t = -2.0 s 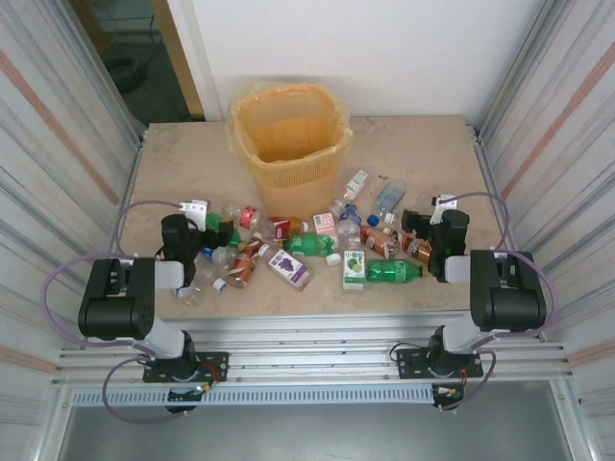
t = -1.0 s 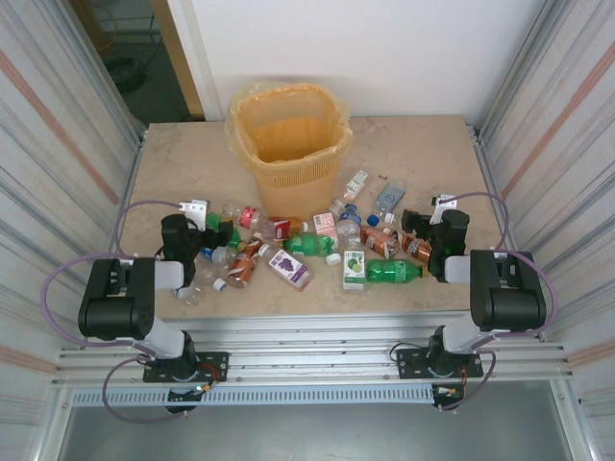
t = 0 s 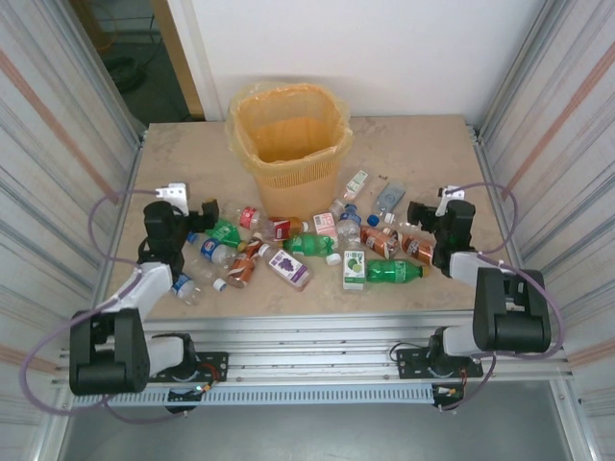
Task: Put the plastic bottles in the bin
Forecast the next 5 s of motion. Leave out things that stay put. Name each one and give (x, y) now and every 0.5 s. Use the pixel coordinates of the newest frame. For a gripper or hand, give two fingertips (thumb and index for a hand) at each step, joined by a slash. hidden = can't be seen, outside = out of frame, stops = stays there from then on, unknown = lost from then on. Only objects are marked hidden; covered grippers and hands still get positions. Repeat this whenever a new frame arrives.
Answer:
clear water bottle with blue label: (183, 285) (183, 285) (183, 285) (183, 285) (179, 287) (170, 263) (159, 232) (165, 191) (234, 107) (283, 81) (298, 102)
robot's left gripper: (176, 201)/(210, 200) (153, 234)/(183, 214) (162, 287)/(188, 263) (168, 297)/(188, 274) (170, 297)/(186, 276) (173, 295)/(184, 280) (160, 272)/(170, 258) (172, 192)/(187, 183) (235, 89)/(252, 89) (287, 83)/(301, 90) (296, 107)/(309, 114)
robot's right gripper: (417, 203)/(449, 207) (437, 187)/(472, 196) (432, 196)/(467, 206) (430, 201)/(465, 210) (428, 200)/(463, 209) (426, 199)/(461, 208) (424, 197)/(460, 206) (426, 199)/(462, 208) (432, 202)/(468, 213) stops

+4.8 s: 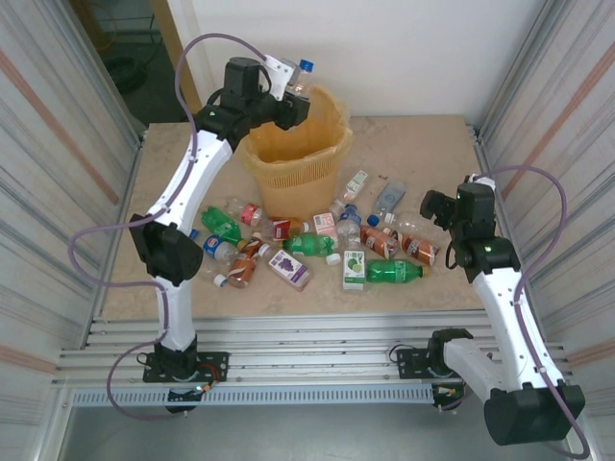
clear water bottle with blue label: (297, 93) (299, 114) (303, 127) hidden hidden hidden hidden hidden hidden hidden hidden
robot's left gripper: (294, 98)/(307, 105) (296, 122)/(309, 129) (295, 134)/(307, 143) (295, 139)/(313, 154) (289, 127)/(312, 145) (269, 91)/(301, 111) (226, 126)/(266, 141) (175, 178)/(217, 175) (162, 244)/(194, 225) (175, 267)/(203, 246) (180, 275)/(204, 255)
robot's right gripper: (435, 198)/(471, 212) (433, 200)/(468, 214) (433, 201)/(469, 215) (431, 202)/(466, 217) (429, 205)/(463, 220) (431, 211)/(465, 226) (430, 211)/(464, 226) (427, 209)/(461, 224) stops

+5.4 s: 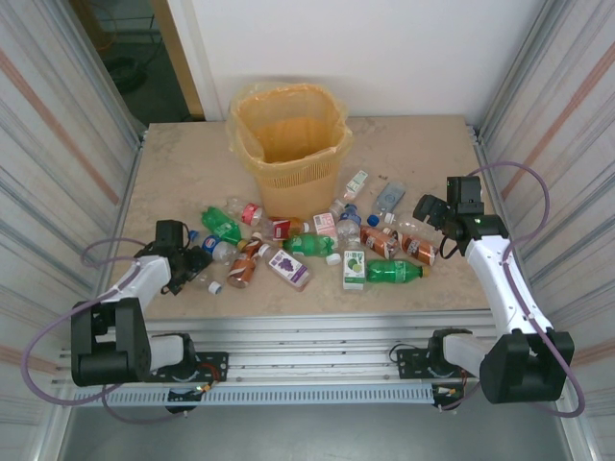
clear bottle with white cap: (196, 272) (189, 267) (180, 238) (178, 176) (219, 105) (269, 83) (291, 103) (287, 129) hidden hidden hidden
robot's left gripper: (183, 280)/(204, 262) (185, 275)/(198, 262) (170, 237)/(184, 224) (170, 179)/(185, 168) (217, 91)/(235, 85) (273, 66)/(290, 68) (286, 97)/(302, 105) (284, 115)/(300, 126) (279, 114)/(301, 131) (287, 94)/(312, 115) (250, 84)/(289, 105)

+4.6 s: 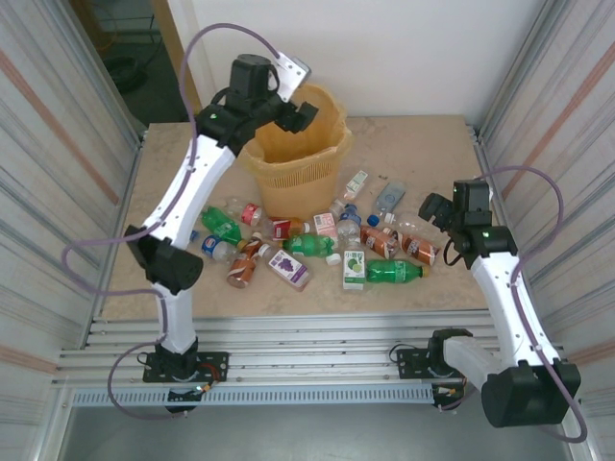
Pepsi bottle with blue cap: (214, 247) (214, 247) (214, 247) (214, 247) (214, 247) (214, 247) (214, 247) (210, 249) (202, 253) (188, 241) (183, 204)
robot's left gripper: (282, 84)/(310, 106) (242, 93)/(282, 112) (185, 147)/(230, 151) (159, 211)/(197, 198) (171, 239)/(202, 221) (185, 246)/(212, 226) (194, 255)/(220, 234) (196, 262)/(220, 243) (195, 263)/(209, 251) (187, 252)/(200, 241) (182, 206)/(196, 196)

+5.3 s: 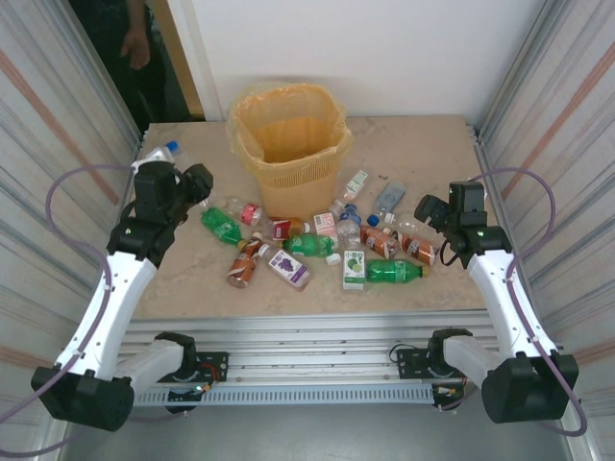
Pepsi bottle with blue cap: (190, 176) (229, 106) (263, 96) (275, 138) hidden hidden hidden hidden hidden hidden hidden
human hand: (122, 56)/(132, 67) (120, 12)/(132, 23) outside outside outside outside outside outside outside outside outside
robot's left gripper: (189, 181)/(203, 171) (226, 105)/(243, 99) (258, 93)/(277, 90) (255, 111)/(278, 110) (253, 113)/(277, 112) (249, 93)/(282, 94) (203, 131)/(243, 128) (171, 202)/(202, 183) (193, 226)/(220, 208) (200, 231)/(226, 214) (202, 233)/(226, 219)

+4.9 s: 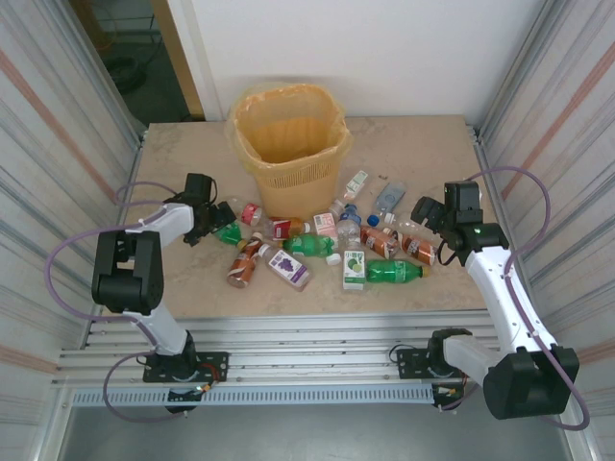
green bottle with yellow cap: (223, 227) (217, 230) (212, 233) (202, 220) (211, 174) (243, 116) (271, 108) (283, 121) hidden hidden hidden
robot's left gripper: (201, 234)/(227, 218) (203, 237)/(223, 225) (205, 235)/(219, 227) (190, 214)/(206, 206) (196, 166)/(213, 158) (231, 99)/(250, 95) (269, 87)/(288, 86) (278, 110)/(295, 112) (275, 112)/(302, 117) (262, 87)/(298, 95) (219, 137)/(259, 142)

